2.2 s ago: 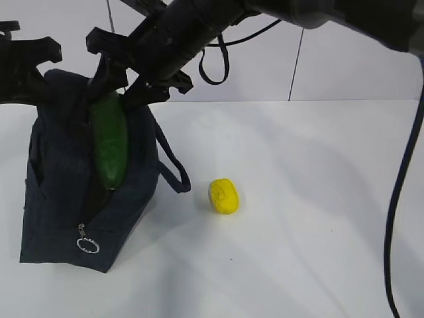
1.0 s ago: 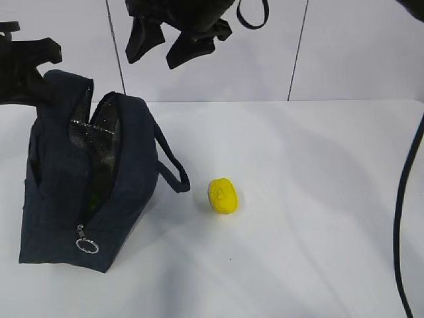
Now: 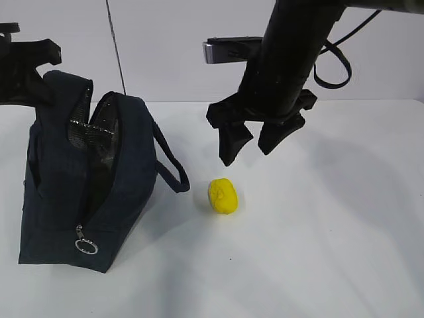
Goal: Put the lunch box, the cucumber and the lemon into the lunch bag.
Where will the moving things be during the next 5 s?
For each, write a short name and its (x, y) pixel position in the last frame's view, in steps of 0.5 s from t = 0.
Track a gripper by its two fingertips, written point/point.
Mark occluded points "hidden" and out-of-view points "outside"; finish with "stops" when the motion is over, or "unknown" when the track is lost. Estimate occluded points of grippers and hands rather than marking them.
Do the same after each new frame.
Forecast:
yellow lemon: (223, 196) (223, 196) (223, 196) (223, 196) (223, 196) (232, 184) (218, 145) (149, 100) (107, 132) hidden hidden
robot's right gripper: (226, 160)/(259, 151) (222, 176)/(255, 169) (210, 179)/(243, 176) (208, 196)/(241, 193) (207, 202)/(235, 200) (217, 202)/(240, 199) (222, 139)/(247, 135) (131, 96)/(159, 104) (84, 112)/(116, 120) (78, 102)/(117, 112) (131, 105)/(160, 109)

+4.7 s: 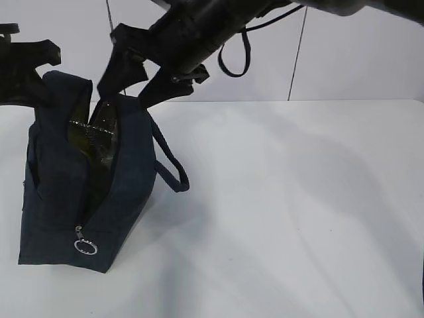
navy lunch bag: (89, 172) (89, 172) (88, 172) (108, 167) (153, 156) (186, 155) (215, 156) (227, 161) (230, 165) (236, 166) (239, 167)
yellow lemon: hidden hidden hidden hidden (150, 140) (173, 141) (200, 143) (213, 146) hidden hidden hidden
robot's left gripper: (55, 100)/(55, 100) (55, 100)/(55, 100) (55, 100)/(55, 100) (67, 102)/(67, 102) (117, 95)/(117, 95) (152, 93)/(152, 93) (187, 112)/(187, 112) (190, 108)/(190, 108) (191, 106)/(192, 106) (179, 111)/(201, 103) (165, 101)/(192, 93)
robot's right gripper: (106, 93)/(140, 101) (135, 115)/(159, 118) (131, 128)/(142, 130) (139, 120)/(140, 120) (182, 98)/(182, 98) (222, 96)/(222, 96) (241, 98)/(242, 98) (247, 106)/(248, 106) (247, 107)/(250, 107) (241, 107)/(265, 101) (258, 74)/(283, 67)

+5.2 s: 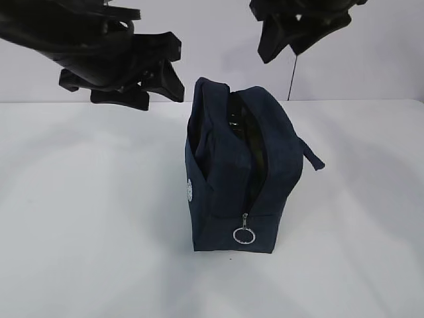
robot's left gripper: (155, 104)/(184, 96) (124, 132)/(155, 130) (132, 171)/(161, 169) (135, 127)/(154, 115) (124, 139)/(140, 131) (124, 144)/(140, 137) (115, 133)/(130, 123) (118, 124)/(132, 113) stops
robot's right gripper: (265, 56)/(292, 49) (323, 93)/(354, 84) (375, 182)/(406, 169) (391, 213)/(421, 197) (381, 208)/(411, 193) (371, 177)/(405, 163) (292, 198)/(326, 182) (280, 235)/(310, 217) (288, 241)/(318, 227) (283, 247)/(313, 234) (237, 249)/(268, 238)

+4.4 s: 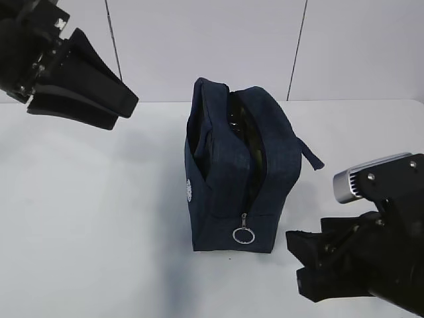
robot's left gripper: (118, 123)/(132, 113) (118, 123)/(132, 113) (117, 124)/(131, 114) (116, 122)/(130, 113) (117, 117)/(132, 109) (117, 113)/(132, 105) (114, 108)/(130, 102) stops
robot's right gripper: (289, 240)/(320, 228) (250, 242)/(280, 231) (246, 258)/(276, 247) (250, 225)/(282, 214) (244, 252)/(276, 240) (241, 260)/(272, 248) (241, 257)/(275, 243) (243, 257)/(279, 240) (232, 250)/(267, 234) (233, 246)/(268, 231) (223, 246)/(256, 231)

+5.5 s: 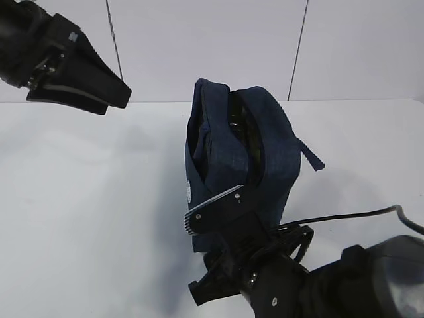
robot's right gripper: (216, 253)/(242, 237) (219, 246)/(246, 232) (221, 240)/(249, 229) (227, 234)/(246, 227) (231, 233)/(243, 228) (235, 234)/(235, 234) (235, 234)/(235, 234) (235, 234)/(235, 234) (232, 234)/(236, 232) (236, 230)/(236, 230) (229, 235)/(230, 235)

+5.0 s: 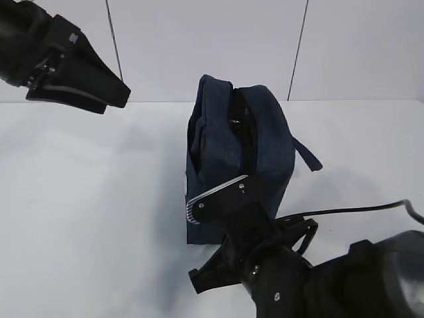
navy lunch bag: (238, 160) (239, 160) (239, 161) (239, 164) (236, 168) (236, 170) (232, 174) (227, 175) (223, 171) (215, 171) (205, 174)
robot's left gripper: (111, 106)/(127, 101) (111, 106)/(127, 101) (111, 106)/(127, 101) (111, 106)/(127, 101) (111, 110)/(127, 104) (110, 112)/(126, 107) (110, 111)/(126, 107) (111, 111)/(126, 108) (119, 105)/(132, 103) (130, 126)/(140, 128) (150, 139)/(157, 146)
robot's right gripper: (231, 235)/(231, 234) (239, 233)/(239, 233) (245, 243)/(246, 242) (248, 236)/(248, 236) (238, 207)/(239, 206) (238, 211)/(238, 210) (242, 207)/(242, 206) (227, 168)/(227, 167) (219, 121)/(219, 121) (205, 128)/(205, 127) (191, 122)/(192, 121)

